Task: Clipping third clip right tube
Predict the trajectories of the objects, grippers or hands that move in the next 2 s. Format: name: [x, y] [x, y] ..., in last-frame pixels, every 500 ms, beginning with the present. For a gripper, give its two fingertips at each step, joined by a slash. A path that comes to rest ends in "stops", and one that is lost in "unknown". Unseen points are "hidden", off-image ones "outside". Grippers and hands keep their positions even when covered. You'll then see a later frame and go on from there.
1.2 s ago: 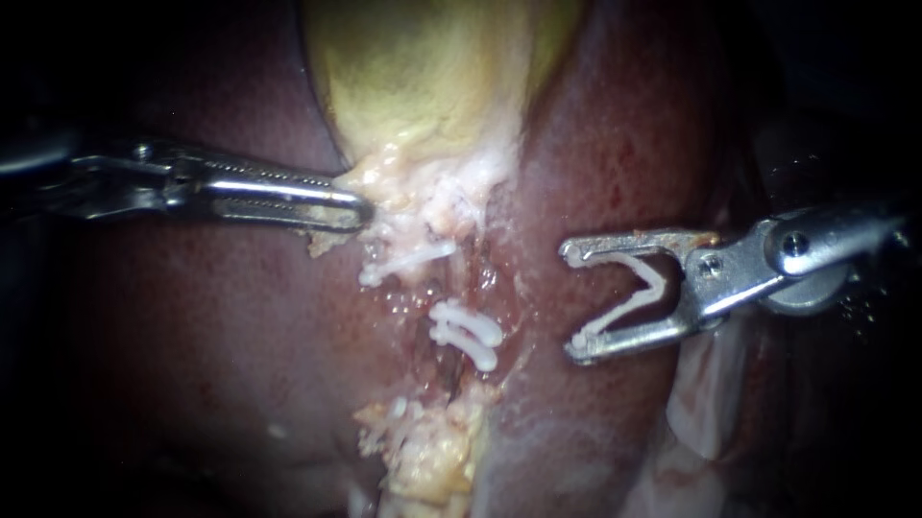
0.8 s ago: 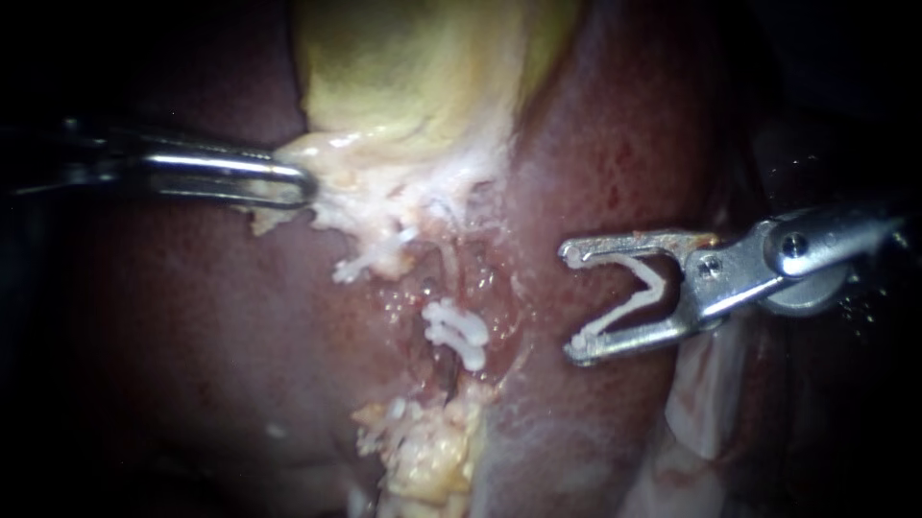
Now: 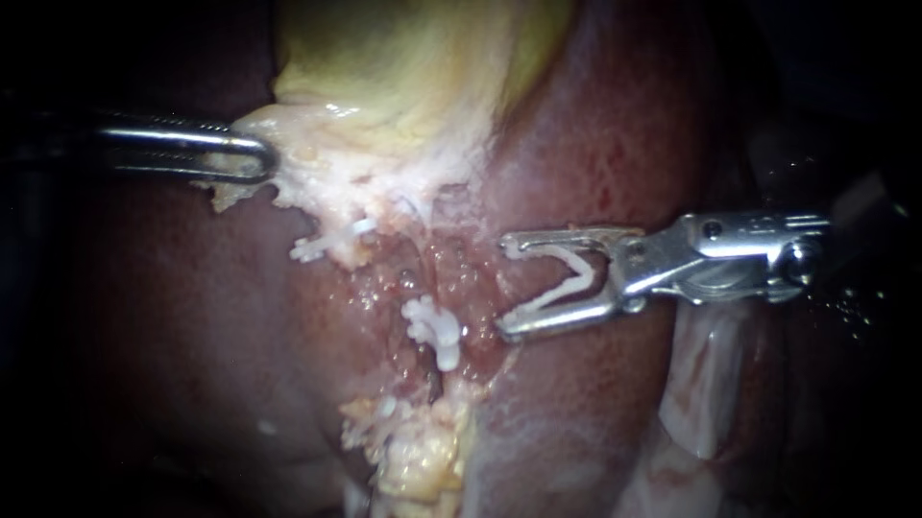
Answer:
white open surgical clip: [552, 281] [496, 259] [449, 273] [443, 283] [445, 291]
tube with two white clips: [434, 311] [431, 308] [431, 312] [435, 322] [433, 331]
right gripper: [501, 242]/[500, 331] [445, 227]/[448, 305] [398, 239]/[395, 315] [394, 251]/[385, 324] [393, 265]/[382, 329]

